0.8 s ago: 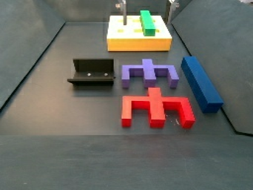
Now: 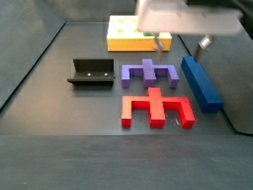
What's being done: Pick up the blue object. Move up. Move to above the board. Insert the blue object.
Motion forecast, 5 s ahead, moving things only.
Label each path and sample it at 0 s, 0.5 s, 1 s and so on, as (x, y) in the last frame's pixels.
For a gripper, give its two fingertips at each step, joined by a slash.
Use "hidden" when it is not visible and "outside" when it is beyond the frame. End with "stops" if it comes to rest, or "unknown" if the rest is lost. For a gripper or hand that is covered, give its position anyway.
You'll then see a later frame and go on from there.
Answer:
long blue block: (202, 84) (202, 84) (202, 84) (202, 84) (202, 84) (200, 84) (199, 84) (201, 85) (201, 85) (202, 76) (214, 44)
gripper: (158, 57)/(192, 59) (183, 75)/(215, 76) (184, 79)/(214, 79) (184, 81)/(213, 81) (182, 83)/(211, 82) (182, 84)/(210, 83) (190, 83)/(203, 83) (192, 84)/(205, 84) (192, 84)/(204, 84) (189, 80)/(202, 79) (197, 52)/(212, 51)

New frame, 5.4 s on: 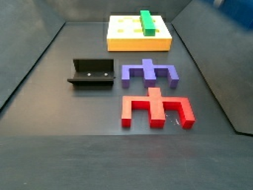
long blue block: (230, 7) hidden hidden hidden hidden (122, 1) (120, 7) (123, 14) (126, 20) (128, 23) (129, 24)
gripper: outside outside outside outside outside outside (114, 3)/(124, 3) (118, 17)/(128, 17) (121, 20)/(130, 20) (123, 22)/(132, 22) (123, 22)/(132, 22)

